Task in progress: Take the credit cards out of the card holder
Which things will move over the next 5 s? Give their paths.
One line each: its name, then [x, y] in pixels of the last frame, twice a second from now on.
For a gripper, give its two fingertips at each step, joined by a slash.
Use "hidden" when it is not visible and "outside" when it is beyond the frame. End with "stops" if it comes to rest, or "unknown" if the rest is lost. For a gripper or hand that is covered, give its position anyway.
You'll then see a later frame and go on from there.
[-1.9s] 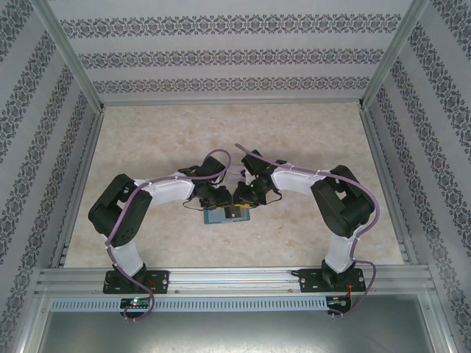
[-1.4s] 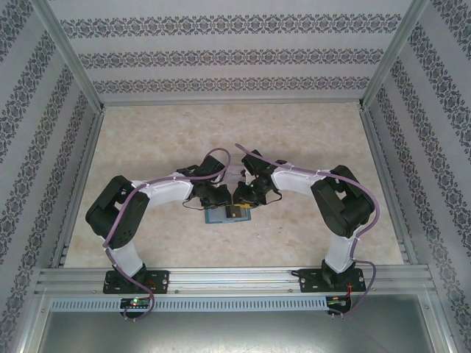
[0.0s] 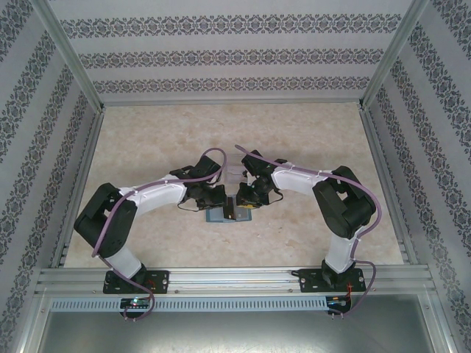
black credit card: [229, 208] [225, 210] [226, 203] [230, 190] [233, 176] [235, 162] [235, 163] stops
robot's left gripper: [223, 204]/[224, 204] [221, 203]/[222, 203] [223, 199]/[223, 199] [229, 185]/[229, 185] [233, 174]/[233, 174] [241, 159]/[241, 159] [241, 155]/[241, 155] [238, 160]/[238, 160] [234, 166]/[234, 166] [233, 157]/[232, 162] [233, 152]/[233, 156]
robot's right gripper: [240, 205]/[245, 206] [241, 204]/[247, 205] [244, 201]/[249, 202] [258, 194]/[263, 195] [269, 193]/[274, 195] [275, 194]/[281, 196] [279, 193]/[285, 195] stops

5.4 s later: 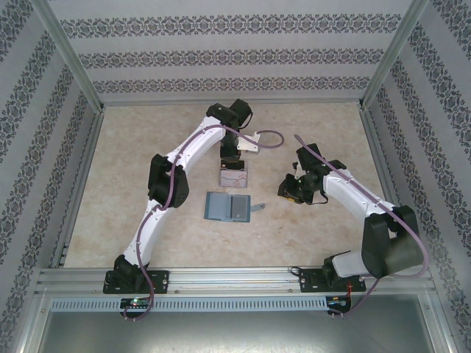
robot's left gripper: [232, 154]/[232, 159] [232, 155]/[232, 160] [232, 155]/[233, 161] [228, 151]/[231, 157] [211, 156]/[218, 160] [200, 158]/[201, 158] [203, 167]/[203, 167] [213, 193]/[216, 192] [230, 201]/[232, 200] [239, 207]/[241, 207] [243, 211]/[246, 210]
robot's right gripper: [281, 195]/[286, 198] [281, 195]/[286, 198] [281, 195]/[286, 198] [271, 196]/[277, 198] [259, 202]/[265, 203] [252, 204]/[258, 205] [251, 204]/[257, 205] [247, 206]/[252, 207] [249, 205]/[254, 206] [251, 208]/[254, 209] [251, 208]/[254, 209]

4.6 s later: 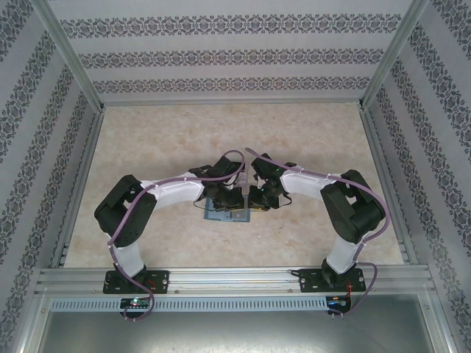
robot's left gripper: [240, 208]/[242, 208] [243, 211]/[245, 210] [234, 209]/[241, 209] [226, 205]/[236, 207] [239, 207]/[243, 207] [241, 208]/[246, 208] [246, 209]/[251, 209] [241, 208]/[248, 209] [227, 203]/[236, 205] [225, 202]/[229, 203] [226, 202]/[226, 202]

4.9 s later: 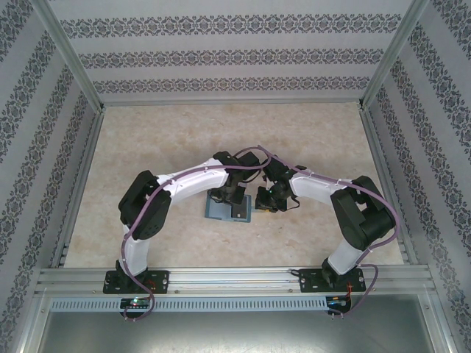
robot's left gripper: [227, 202]/[227, 202] [219, 210]/[219, 210] [210, 209]/[215, 211] [213, 194]/[217, 195] [222, 204]/[223, 204] [219, 207]/[219, 207] [224, 199]/[226, 199] [230, 208]/[230, 208] [234, 208]/[234, 208] stops
robot's right gripper: [259, 209]/[262, 210] [259, 209]/[262, 210] [258, 209]/[262, 210] [258, 209]/[262, 210] [259, 209]/[262, 210] [259, 210]/[263, 210] [258, 206]/[262, 207] [247, 206]/[251, 207] [244, 208]/[247, 209] stops

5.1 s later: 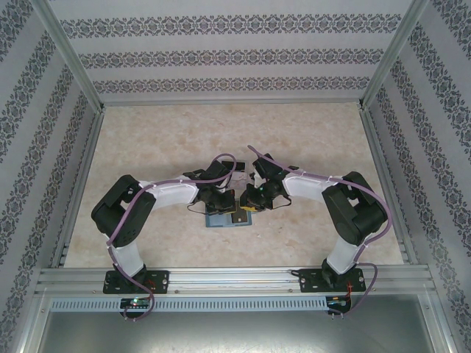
black credit card: [238, 211] [237, 211] [235, 212] [235, 212] [235, 212] [234, 212] [234, 211] [233, 211] [230, 211] [226, 211] [225, 210]
robot's left gripper: [233, 211]/[233, 211] [231, 211]/[232, 211] [228, 211]/[230, 211] [226, 208]/[230, 207] [223, 210]/[229, 208] [225, 208]/[232, 206] [226, 210]/[231, 208] [227, 209]/[229, 208] [226, 208]/[226, 208] [219, 208]/[219, 208] [220, 204]/[221, 204]

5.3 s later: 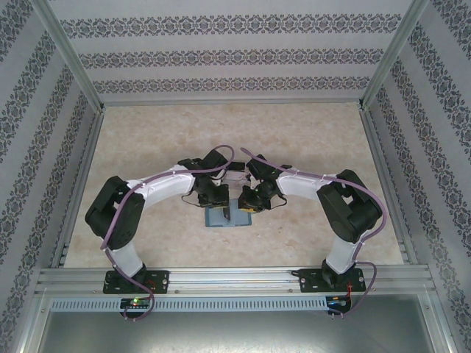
black credit card: [227, 210] [227, 210] [225, 199] [227, 189] [228, 181] [231, 163] [233, 160] [234, 164] [235, 167] stops
robot's left gripper: [224, 206]/[225, 206] [225, 207]/[226, 207] [224, 197]/[224, 197] [226, 192]/[226, 192] [227, 181]/[227, 181] [228, 162]/[228, 162] [231, 158]/[231, 158] [230, 163]/[230, 163] [227, 157]/[227, 160] [224, 156]/[225, 163] [208, 164]/[214, 183]
robot's right gripper: [241, 208]/[245, 210] [241, 208]/[245, 210] [244, 203]/[248, 205] [254, 197]/[259, 199] [261, 198]/[265, 200] [269, 198]/[273, 200] [272, 196]/[277, 198] [274, 196]/[278, 198] [274, 197]/[278, 199] [272, 198]/[279, 200] [269, 194]/[282, 199]

